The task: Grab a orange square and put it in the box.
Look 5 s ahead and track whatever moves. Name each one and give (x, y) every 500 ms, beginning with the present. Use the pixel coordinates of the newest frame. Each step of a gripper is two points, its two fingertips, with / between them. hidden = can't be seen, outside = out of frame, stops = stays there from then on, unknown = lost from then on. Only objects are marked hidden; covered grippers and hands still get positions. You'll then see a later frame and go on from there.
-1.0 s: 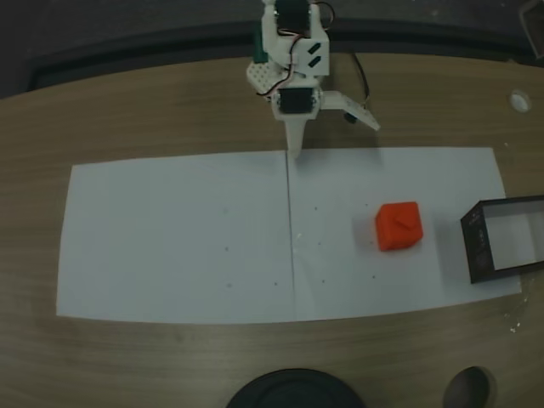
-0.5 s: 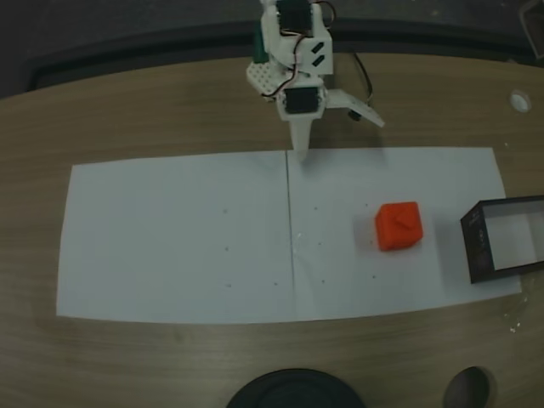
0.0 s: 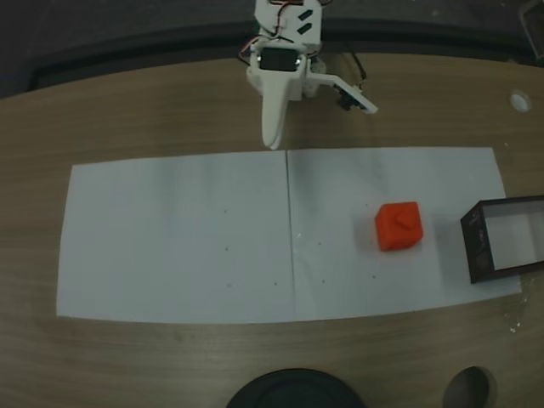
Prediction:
orange cube: (399, 226) (399, 226) (399, 226) (399, 226) (397, 227) (410, 222) (495, 197) (539, 187) (542, 189) (538, 210) (530, 218)
gripper: (271, 148)/(278, 156) (381, 171)/(355, 142) (400, 203)/(373, 164) (414, 219)/(386, 182) (408, 232)/(382, 195) (417, 243)/(402, 222) (528, 199)/(503, 191) outside outside outside outside/(535, 195)

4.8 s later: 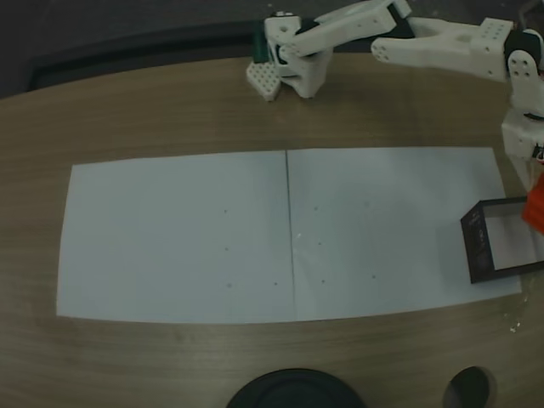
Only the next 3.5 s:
orange cube: (537, 207) (519, 234) (504, 257) stops
gripper: outside outside/(535, 195) (363, 256)/(363, 256) outside (265, 40)/(265, 40) (259, 125)/(259, 125) (290, 186)/(290, 186) (294, 174)/(294, 174)

